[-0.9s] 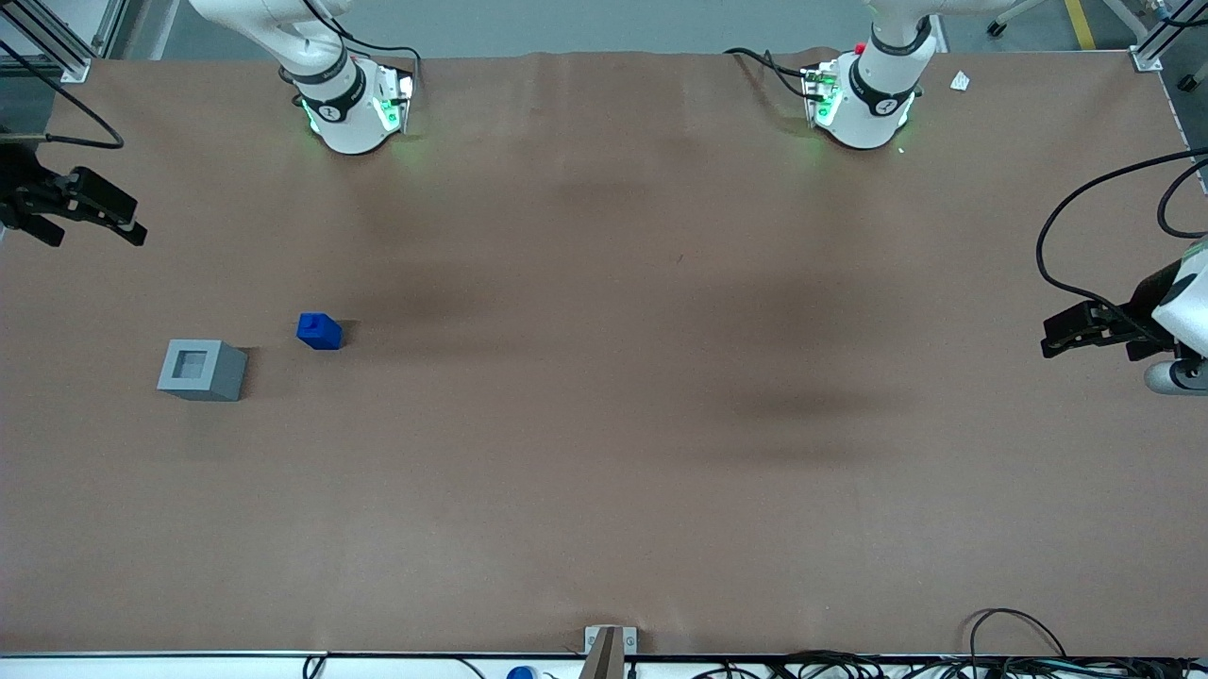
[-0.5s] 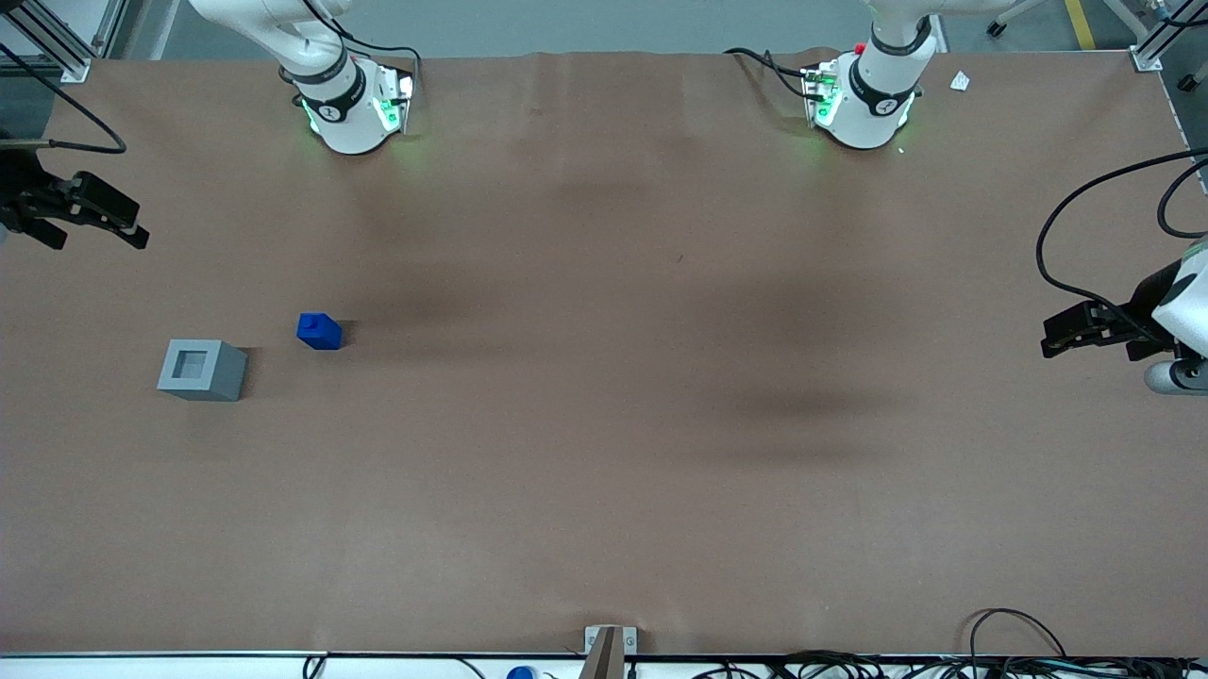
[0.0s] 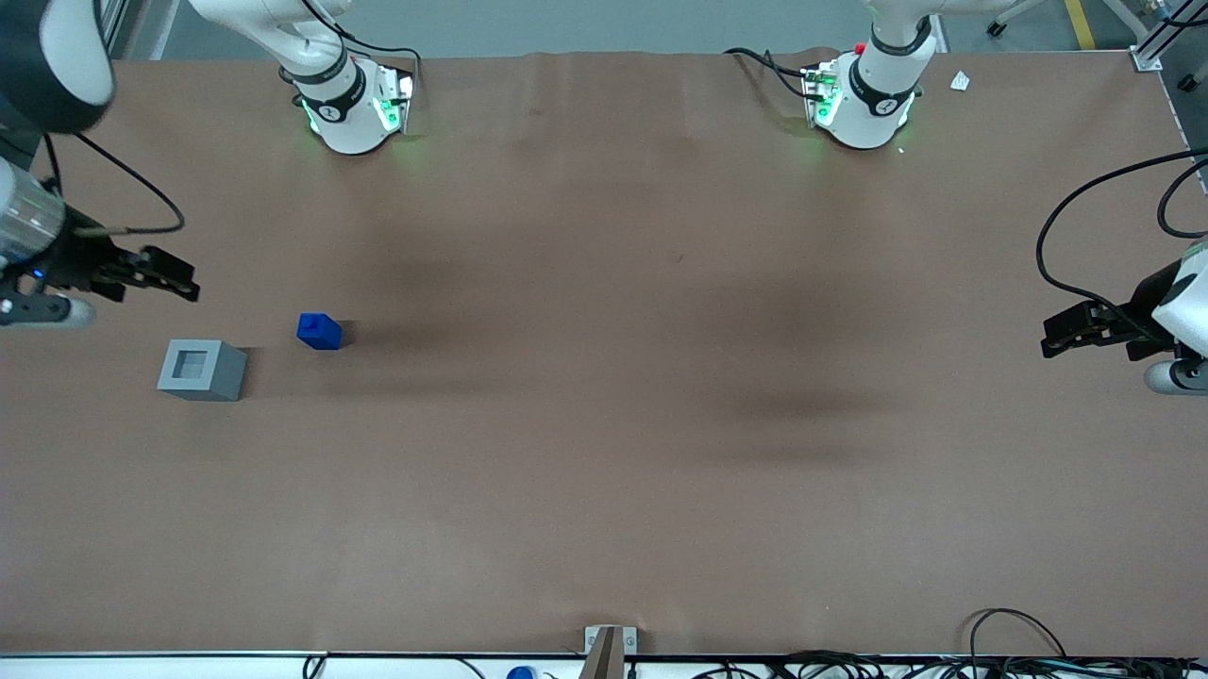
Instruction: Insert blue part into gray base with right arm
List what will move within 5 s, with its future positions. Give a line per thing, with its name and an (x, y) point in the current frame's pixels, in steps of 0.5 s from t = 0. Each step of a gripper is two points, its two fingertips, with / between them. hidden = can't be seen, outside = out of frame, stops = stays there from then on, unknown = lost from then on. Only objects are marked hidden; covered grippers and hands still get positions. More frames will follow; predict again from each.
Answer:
blue part: (319, 332) (319, 332) (319, 332) (319, 332) (319, 332) (320, 333) (296, 340) (263, 349) (209, 351) (184, 352) (179, 354)
gripper: (126, 294)/(194, 293) (195, 321)/(253, 320) (244, 320)/(297, 319) (271, 326)/(317, 324) (291, 335)/(333, 333) (297, 330)/(335, 328) (304, 327)/(330, 326) (251, 342)/(279, 343) (173, 345)/(202, 346) (165, 346)/(193, 348) (156, 348)/(184, 350)

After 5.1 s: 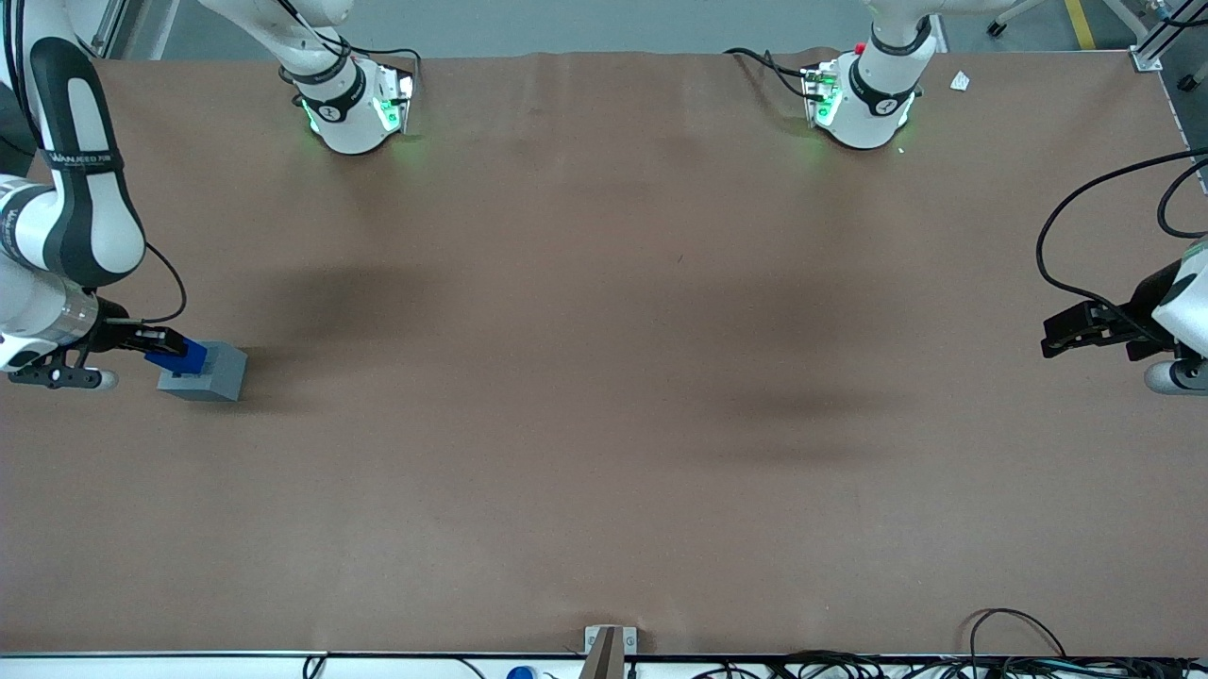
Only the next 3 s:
gripper: (157, 349)/(184, 351) (157, 353)/(185, 355) (156, 352)/(183, 354) (158, 352)/(185, 353) (161, 354)/(191, 355) (136, 357)/(191, 355) (109, 320)/(174, 320)

